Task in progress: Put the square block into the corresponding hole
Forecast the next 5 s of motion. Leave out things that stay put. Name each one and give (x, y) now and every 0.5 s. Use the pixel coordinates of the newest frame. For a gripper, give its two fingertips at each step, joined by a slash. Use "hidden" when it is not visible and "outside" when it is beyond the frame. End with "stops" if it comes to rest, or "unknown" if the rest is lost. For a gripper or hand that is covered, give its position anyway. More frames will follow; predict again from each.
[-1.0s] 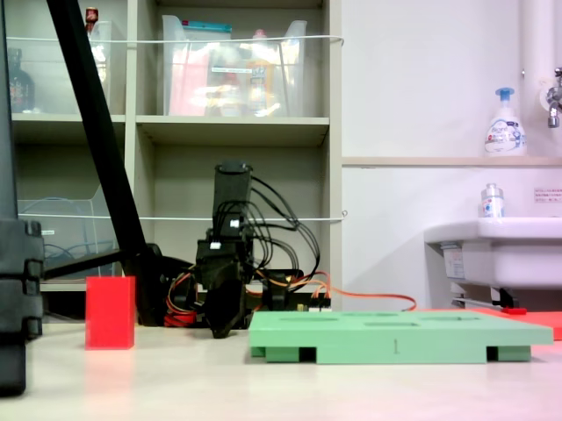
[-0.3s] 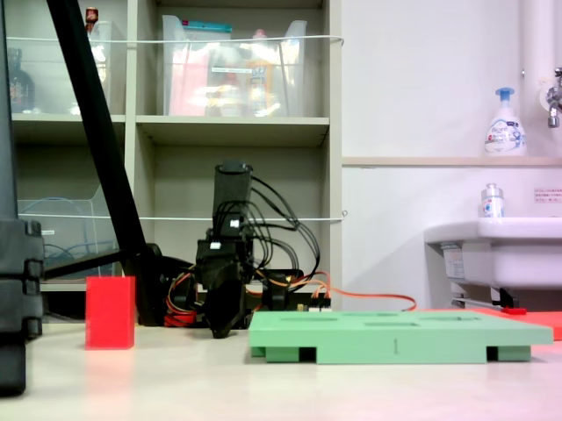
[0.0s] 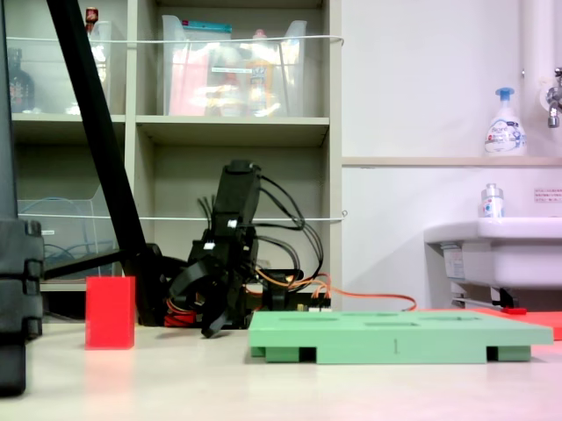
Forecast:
red square block: (111, 313) (111, 313) (111, 313) (111, 313) (111, 313) (118, 310) (127, 299) (191, 255) (300, 240) (359, 257) (379, 272)
black robot gripper: (172, 296)/(206, 335) (151, 272)/(201, 299) (93, 214)/(175, 254) (54, 247)/(152, 298) (59, 286)/(148, 319) (84, 297)/(150, 314) (103, 291)/(157, 301) (166, 252)/(221, 257) (273, 243)/(330, 240) (330, 263)/(387, 255) (348, 278)/(406, 270)

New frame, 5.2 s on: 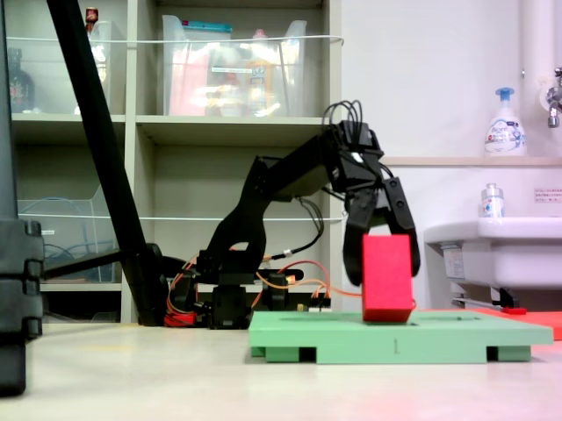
red square block: (387, 278) (390, 271) (393, 275) (392, 291) (393, 299) (392, 310) (392, 317) stops
black robot gripper: (356, 284)/(414, 275) (359, 278)/(417, 269) (360, 281)/(419, 271) (360, 298)/(419, 289) (361, 309)/(420, 301) (348, 314)/(421, 308) (318, 258)/(410, 263) (248, 111)/(322, 152) (205, 131)/(252, 188) (196, 286)/(223, 335) (216, 336)/(223, 336)

